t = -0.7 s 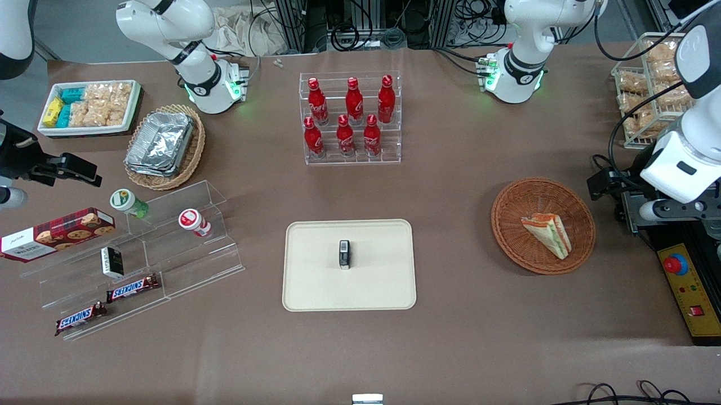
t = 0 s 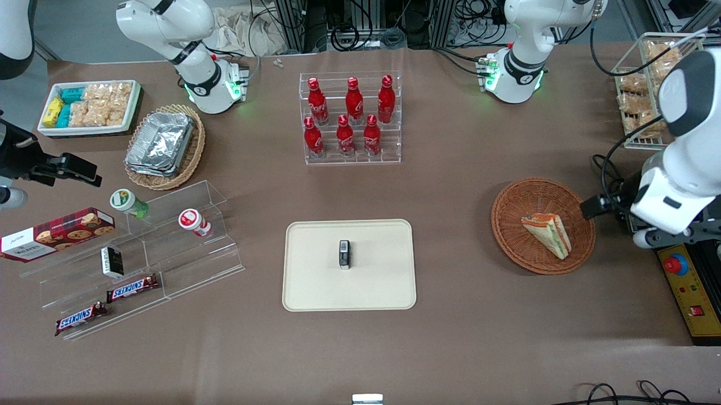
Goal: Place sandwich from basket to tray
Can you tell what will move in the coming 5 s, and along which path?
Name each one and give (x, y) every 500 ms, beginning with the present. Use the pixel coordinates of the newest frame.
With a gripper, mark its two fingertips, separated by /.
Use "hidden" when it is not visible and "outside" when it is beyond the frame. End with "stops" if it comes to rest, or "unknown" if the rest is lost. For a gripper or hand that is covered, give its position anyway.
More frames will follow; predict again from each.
wrapped triangular sandwich: (549, 234) (549, 234) (549, 234) (549, 234) (549, 234) (549, 234) (550, 234) (564, 230) (585, 224) (531, 233) (440, 246)
gripper: (585, 218)/(628, 210) (563, 244)/(589, 222) (547, 243)/(569, 221) (540, 237)/(561, 216) (539, 237)/(559, 216) (536, 240)/(554, 221) (541, 236)/(547, 230) (556, 227)/(561, 223) (596, 216)/(602, 213) (519, 221)/(526, 220) (420, 238)/(426, 238)

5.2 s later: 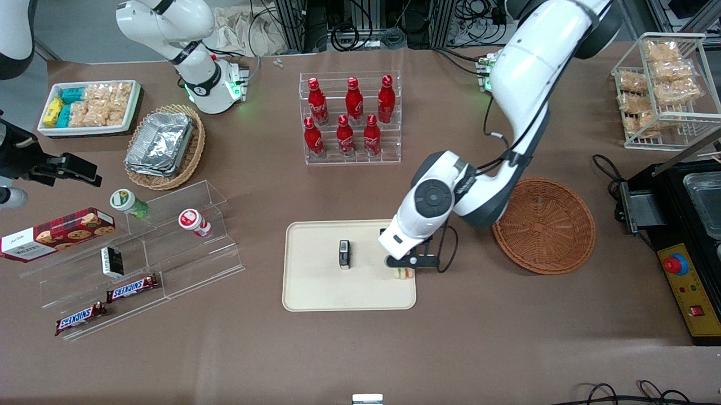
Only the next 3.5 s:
wrapped triangular sandwich: (403, 253) (401, 259) (399, 266) stops
gripper: (397, 243)/(403, 243) (396, 254)/(402, 254) (395, 256)/(400, 256) (390, 255)/(399, 256) (379, 255)/(409, 256) (398, 266)/(431, 265) (475, 234)/(516, 225) (527, 198)/(568, 186)

